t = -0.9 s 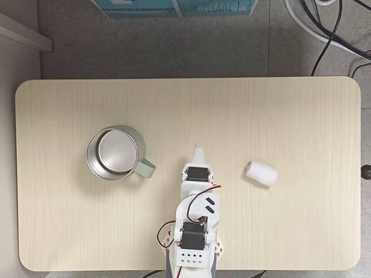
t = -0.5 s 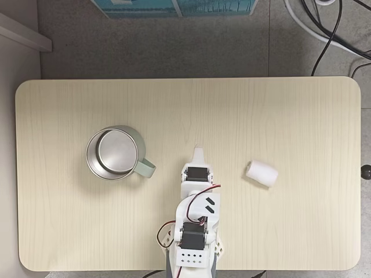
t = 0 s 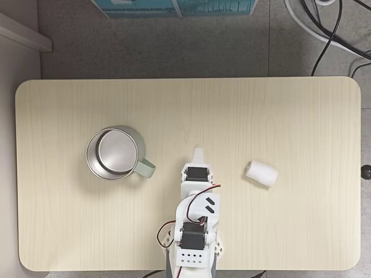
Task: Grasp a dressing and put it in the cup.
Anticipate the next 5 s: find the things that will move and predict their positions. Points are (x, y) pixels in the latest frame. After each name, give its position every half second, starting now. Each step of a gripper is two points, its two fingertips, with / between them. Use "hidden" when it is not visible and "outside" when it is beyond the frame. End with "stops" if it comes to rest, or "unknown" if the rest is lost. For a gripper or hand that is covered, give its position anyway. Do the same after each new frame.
white gauze dressing roll: (262, 173) (262, 173) (262, 173) (262, 173) (262, 173) (262, 173) (261, 174) (260, 175) (260, 175) (253, 170) (215, 156)
white robot gripper: (199, 145)/(199, 147) (208, 142)/(207, 145) (231, 154)/(229, 157) (254, 165)/(252, 170) (266, 163)/(258, 178) (270, 159)/(258, 182) (267, 160)/(255, 183) (264, 166)/(255, 183) (263, 167)/(255, 182) (256, 162)/(249, 177) (217, 149)/(214, 163)

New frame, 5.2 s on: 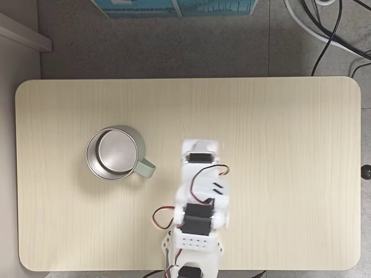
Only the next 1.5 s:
white gauze dressing roll: (201, 150) (139, 162) (111, 155) (110, 153)
white robot gripper: (201, 143)/(200, 158) (136, 155)/(143, 168) (105, 151)/(116, 163) (104, 148)/(115, 161)

